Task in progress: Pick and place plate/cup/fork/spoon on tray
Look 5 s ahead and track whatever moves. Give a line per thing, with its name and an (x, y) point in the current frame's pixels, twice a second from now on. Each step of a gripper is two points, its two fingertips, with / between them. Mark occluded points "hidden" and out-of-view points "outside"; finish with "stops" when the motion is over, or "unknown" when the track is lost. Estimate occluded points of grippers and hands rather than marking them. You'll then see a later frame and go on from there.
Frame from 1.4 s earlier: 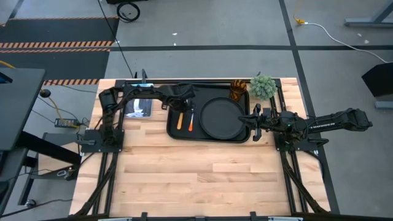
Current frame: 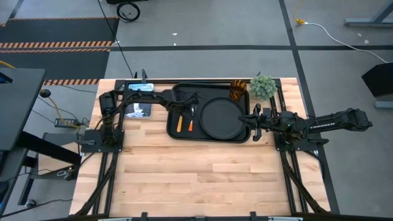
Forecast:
left gripper: (179, 114)/(185, 115) (179, 119)/(186, 121) (181, 117)/(188, 119) (184, 115)/(189, 118) (161, 108)/(162, 116) (134, 100)/(132, 111) (117, 101)/(115, 111) (124, 114)/(123, 123) (128, 123)/(126, 130) (132, 131)/(131, 137) (139, 133)/(137, 139)

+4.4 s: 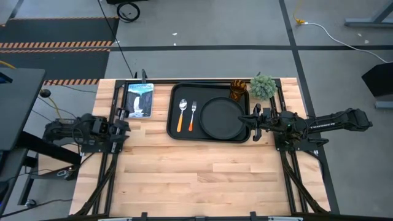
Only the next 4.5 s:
left gripper: (131, 130)/(130, 136) (138, 133)/(136, 138) (144, 135)/(143, 141) (150, 137)/(148, 142) (151, 135)/(149, 139) (151, 133)/(150, 137) (152, 131)/(150, 136) (152, 134)/(150, 138) stops

